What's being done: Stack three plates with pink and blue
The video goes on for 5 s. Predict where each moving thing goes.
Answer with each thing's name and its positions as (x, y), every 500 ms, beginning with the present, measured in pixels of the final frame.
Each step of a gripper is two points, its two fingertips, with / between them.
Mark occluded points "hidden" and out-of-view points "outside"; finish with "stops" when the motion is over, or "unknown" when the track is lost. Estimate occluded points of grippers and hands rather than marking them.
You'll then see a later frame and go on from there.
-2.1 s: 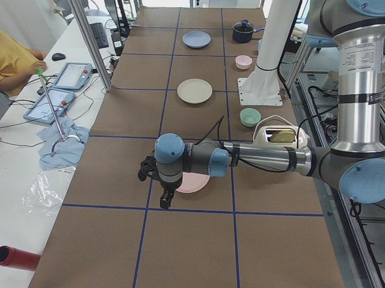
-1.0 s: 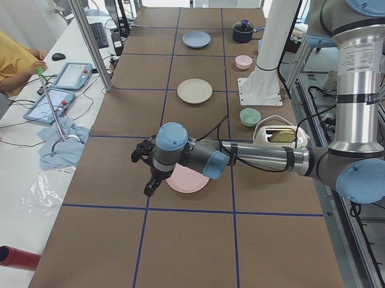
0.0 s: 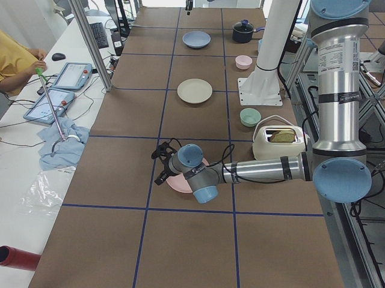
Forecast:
pink plate: (188, 178) (188, 175) (189, 172) (189, 165) (188, 138) (187, 111) (188, 99) (190, 93) (191, 88) (193, 87) (195, 89)
robot's left gripper: (158, 178)/(171, 165) (167, 192)/(179, 179) (171, 193)/(181, 182) (175, 184)/(176, 184) (177, 166)/(178, 165) (173, 129)/(173, 128) (181, 100)/(181, 99) (186, 95)/(186, 95) (185, 97)/(185, 96) (187, 99)/(187, 98) (190, 99)/(190, 98)

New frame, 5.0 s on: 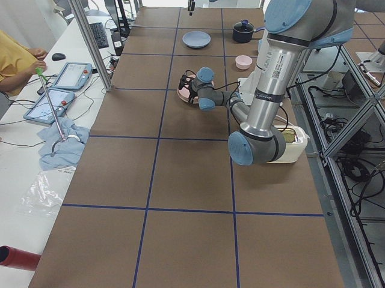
blue plate: (196, 40) (196, 40) (196, 40) (196, 40) (196, 40) (197, 40) (198, 41) (193, 43) (187, 45) (185, 53) (190, 71)
robot's left gripper: (190, 99)/(190, 98) (188, 101)/(190, 96) (180, 110)/(188, 98) (179, 118)/(190, 108) (179, 119)/(190, 109) (179, 119)/(189, 109) (179, 119)/(189, 109) (177, 120)/(188, 109) (158, 133)/(171, 123) (148, 173)/(160, 156) (151, 190)/(161, 172)
robot's right gripper: (191, 16)/(190, 12) (191, 16)/(190, 12) (194, 19)/(193, 14) (197, 29)/(197, 25) (198, 34)/(198, 30) (199, 34)/(198, 34) (197, 34)/(197, 34) (189, 35)/(189, 35) (185, 39)/(185, 39) (184, 48)/(184, 48) (193, 66)/(193, 66)

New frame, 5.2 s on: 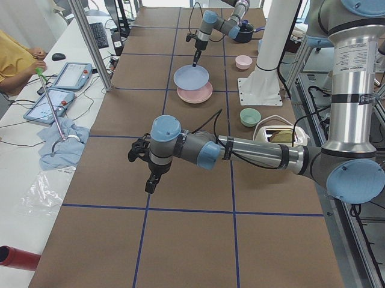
blue plate: (191, 77) (193, 83) (194, 87) stops
robot's left gripper: (152, 191)/(162, 173) (152, 192)/(162, 173) (153, 192)/(162, 174) (155, 194)/(164, 175) (167, 209)/(173, 189) (176, 215)/(181, 194) (170, 211)/(178, 191) (167, 209)/(175, 189) (166, 205)/(174, 184) (169, 207)/(177, 186) (169, 211)/(176, 190)
robot's right gripper: (195, 69)/(196, 69) (196, 73)/(196, 73) (196, 75)/(196, 74) (191, 72)/(193, 67) (176, 51)/(178, 45) (169, 25)/(169, 18) (175, 9)/(173, 3) outside outside (191, 6)/outside (192, 7)/(191, 1)

